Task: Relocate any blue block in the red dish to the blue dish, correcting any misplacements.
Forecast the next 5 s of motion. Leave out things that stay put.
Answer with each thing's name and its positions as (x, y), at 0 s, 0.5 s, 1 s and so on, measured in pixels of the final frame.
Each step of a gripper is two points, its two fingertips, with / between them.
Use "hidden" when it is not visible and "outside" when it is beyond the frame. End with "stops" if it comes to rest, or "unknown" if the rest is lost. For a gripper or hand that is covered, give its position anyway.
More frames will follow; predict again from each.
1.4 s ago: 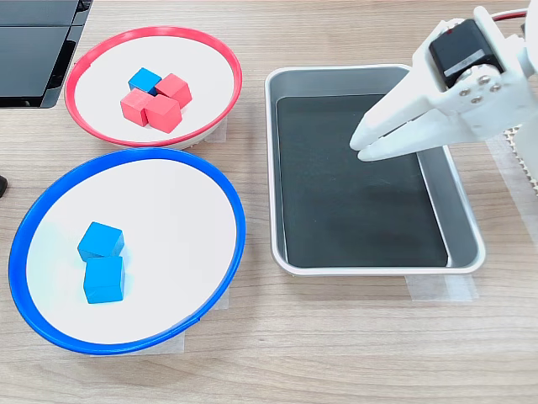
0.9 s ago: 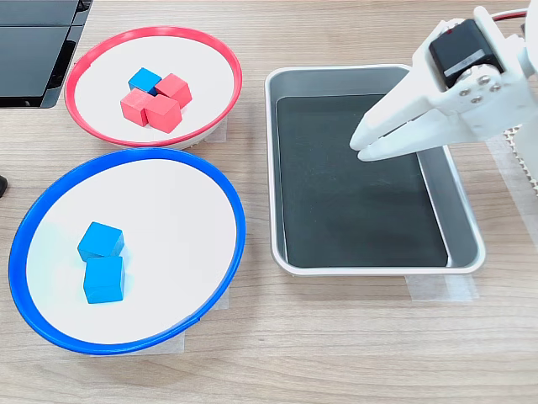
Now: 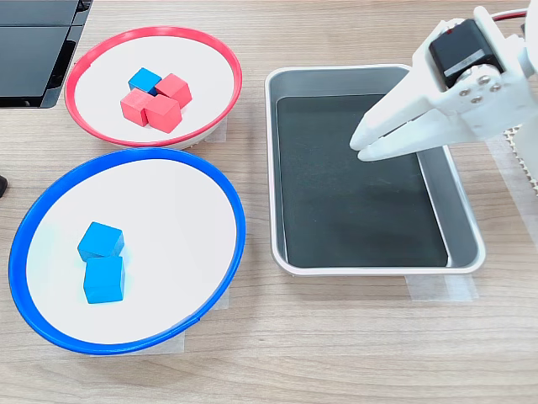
red block: (137, 107) (137, 107) (137, 107) (137, 107) (137, 107) (137, 107) (137, 107) (141, 108) (150, 112) stops
red block: (163, 114) (163, 114) (163, 114) (163, 114) (163, 114) (163, 114) (163, 114) (167, 115) (176, 118) (178, 118) (181, 118)
white robot gripper: (352, 146)/(360, 157) (342, 124)/(350, 136) (332, 102)/(341, 115) (266, 66)/(278, 76) (144, 26)/(163, 27) (141, 53)/(167, 46) (132, 72)/(163, 58) (127, 83)/(161, 66) (139, 92)/(170, 73) (136, 90)/(165, 73) (133, 82)/(165, 67)

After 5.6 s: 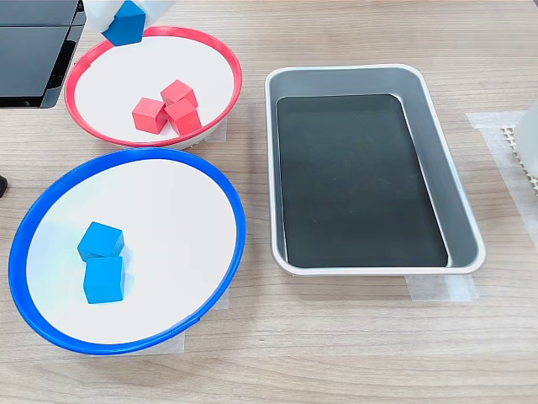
blue block: (124, 24) (180, 147) (180, 204) (157, 225) (161, 247) (160, 258) stops
white robot gripper: (98, 28)/(143, 23) (151, 156)/(201, 148) (153, 209)/(202, 202) (129, 228)/(180, 220) (129, 221)/(180, 213) (118, 157)/(166, 157) (222, 63)/(232, 78) (335, 128)/(344, 140) (351, 143)/(358, 154) stops

